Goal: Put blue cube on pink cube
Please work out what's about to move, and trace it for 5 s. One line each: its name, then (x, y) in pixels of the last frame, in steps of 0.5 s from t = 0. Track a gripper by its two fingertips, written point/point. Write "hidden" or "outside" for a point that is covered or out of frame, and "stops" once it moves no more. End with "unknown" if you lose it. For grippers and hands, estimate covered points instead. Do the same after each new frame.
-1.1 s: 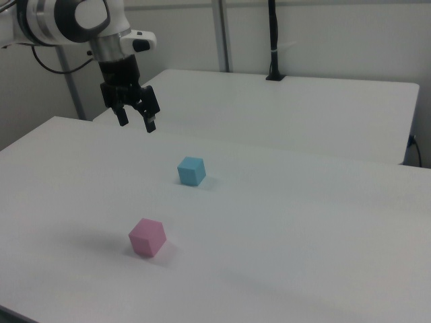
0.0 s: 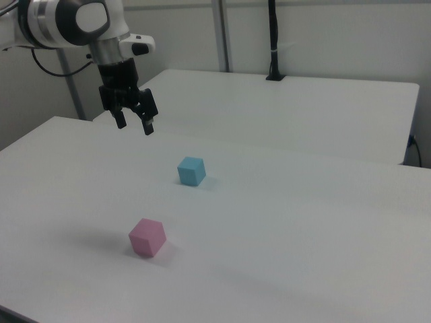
blue cube: (191, 171) (191, 171) (191, 171) (191, 171) (191, 171) (191, 171) (183, 160) (172, 146) (156, 147) (133, 178) (130, 196)
black robot gripper: (122, 127)/(149, 134) (121, 126)/(148, 133) (132, 126)/(158, 133) (163, 128)/(186, 136) (171, 144)/(194, 152) (177, 162)/(198, 171) (169, 154)/(191, 164) (157, 139)/(180, 149) (141, 140)/(165, 150) (118, 170)/(142, 182) (115, 187)/(140, 199)

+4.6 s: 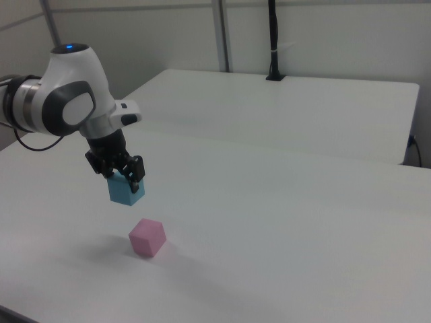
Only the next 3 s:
blue cube: (126, 188) (132, 199) (137, 211) (143, 221) stops
black robot gripper: (111, 180)/(135, 192) (117, 191)/(142, 202) (123, 202)/(149, 212) (128, 210)/(156, 220) (127, 178)/(155, 186) (125, 146)/(154, 152) (123, 124)/(154, 128)

